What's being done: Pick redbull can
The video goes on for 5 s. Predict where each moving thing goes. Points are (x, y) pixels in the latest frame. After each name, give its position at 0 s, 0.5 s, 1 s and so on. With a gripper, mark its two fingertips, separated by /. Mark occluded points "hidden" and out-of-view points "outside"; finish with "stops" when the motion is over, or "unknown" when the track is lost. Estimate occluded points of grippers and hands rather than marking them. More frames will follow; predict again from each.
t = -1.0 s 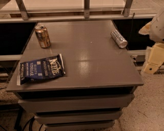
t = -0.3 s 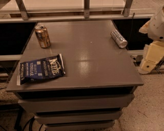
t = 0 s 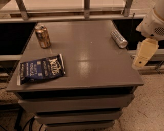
robot gripper: (135, 68)/(137, 30) (127, 62)/(134, 29) (119, 58)/(130, 29) (116, 55)/(128, 29) (114, 54)/(128, 29) (110, 53)/(124, 30) (105, 52)/(121, 31) (104, 52)/(119, 33) (103, 52)/(119, 34) (105, 52)/(120, 36) (106, 51)/(122, 37)

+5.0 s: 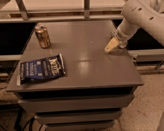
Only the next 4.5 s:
silver redbull can: (119, 39) (116, 39) (116, 38) (117, 36) (119, 33) (120, 29) (122, 24) (124, 19) (124, 16) (123, 14)
robot gripper: (106, 51)/(122, 37) (110, 48)/(121, 38) (115, 46)/(121, 39) (117, 44)/(122, 38) (119, 41)/(124, 34) (121, 37)/(125, 31) (123, 33)/(127, 27) (124, 29)/(129, 22) (125, 25)/(129, 19) (124, 24)/(129, 18)

